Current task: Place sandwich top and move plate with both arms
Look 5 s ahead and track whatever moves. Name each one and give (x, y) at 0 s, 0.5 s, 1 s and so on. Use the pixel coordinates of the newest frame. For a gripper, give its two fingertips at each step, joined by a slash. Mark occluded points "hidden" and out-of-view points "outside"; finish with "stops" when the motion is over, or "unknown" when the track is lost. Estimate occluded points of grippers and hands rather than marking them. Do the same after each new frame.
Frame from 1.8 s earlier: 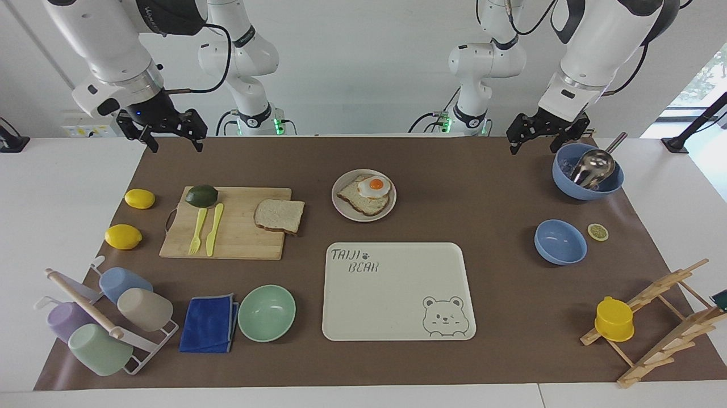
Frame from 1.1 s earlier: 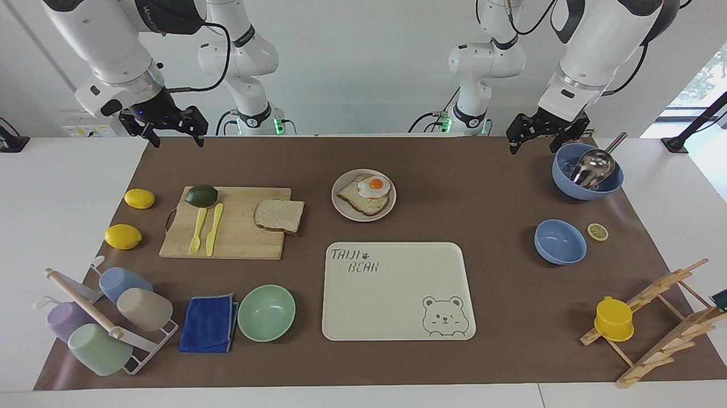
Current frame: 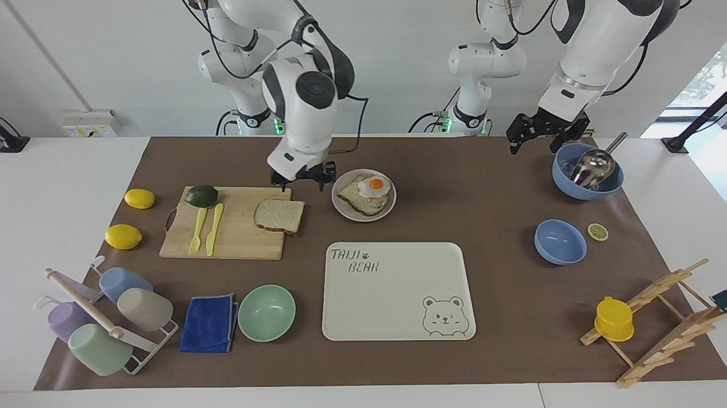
plain bread slice: (279, 215) (279, 215) (279, 215) (277, 215) (275, 215) (282, 211) (345, 188) (360, 189) stops
robot's left gripper: (516, 151)/(553, 149) (516, 151)/(553, 149) (516, 151)/(553, 149) (516, 151)/(553, 149) (516, 151)/(553, 149) (516, 151)/(553, 149) (516, 151)/(553, 149) (516, 151)/(553, 149) (516, 151)/(553, 149) (518, 151)/(555, 149) (497, 155)/(532, 154)
robot's right gripper: (294, 192)/(327, 193) (294, 206)/(323, 210) (281, 212)/(308, 216) (279, 212)/(304, 215) (282, 210)/(298, 212) (297, 201)/(301, 201) (353, 174)/(355, 174) (370, 176)/(373, 176) (375, 176)/(382, 176) (358, 169)/(388, 168) (265, 158)/(302, 164)

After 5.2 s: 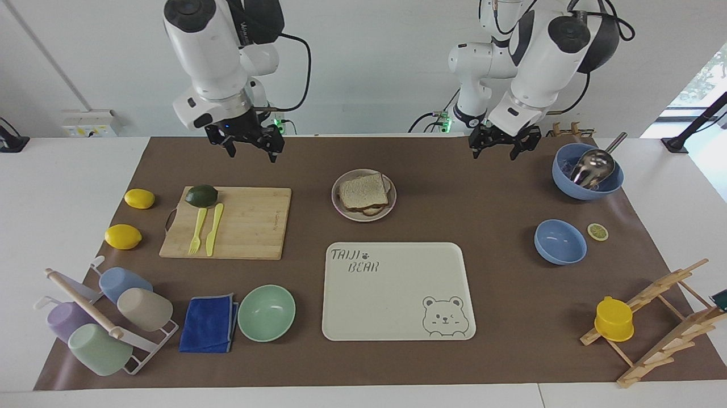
plain bread slice: (363, 192) (363, 192) (363, 192) (363, 192) (363, 192) (363, 192) (365, 193) (366, 196) (371, 201) (387, 206) (393, 250)
round beige plate: (363, 195) (363, 195) (363, 195) (363, 195) (363, 195) (363, 195) (365, 196) (366, 198) (371, 204) (387, 207) (393, 249)
bread slice with egg topping: (365, 197) (365, 197) (365, 197) (365, 197) (365, 197) (365, 197) (366, 198) (367, 200) (372, 205) (389, 210) (393, 250)
robot's left gripper: (479, 155)/(513, 156) (427, 172)/(458, 176) (398, 193)/(425, 196) (395, 201)/(419, 203) (390, 200)/(412, 202) (390, 200)/(407, 203) (389, 202)/(402, 204) (393, 202)/(394, 202) (400, 202)/(401, 202) (427, 210)/(429, 210) (429, 244)/(431, 244)
robot's right gripper: (235, 155)/(273, 160) (186, 152)/(225, 154) (162, 151)/(201, 153) (148, 149)/(188, 151) (150, 153)/(189, 154) (144, 148)/(184, 149) stops

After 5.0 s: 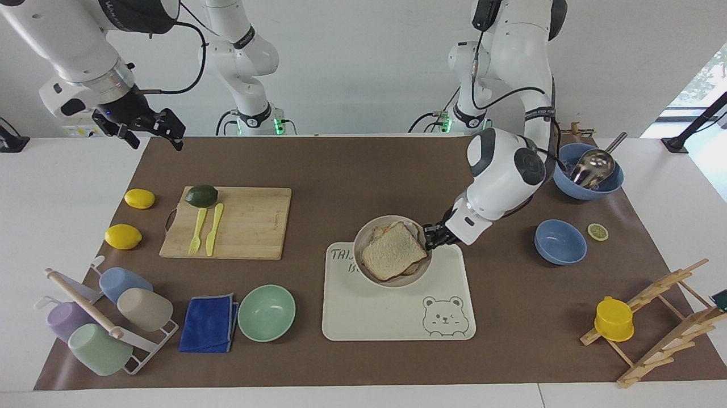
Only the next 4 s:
plain bread slice: (393, 252) (393, 274) (395, 281) stops
round beige plate: (393, 250) (392, 272) (394, 280) stops
bread slice with egg topping: (393, 252) (392, 272) (394, 280) stops
robot's left gripper: (429, 246)/(430, 247) (427, 271)/(429, 271) (428, 276)/(431, 276) (437, 266)/(463, 265) (468, 216)/(500, 216) (498, 164)/(535, 165) (522, 123)/(558, 122) (523, 124)/(558, 121) (524, 131)/(561, 130)

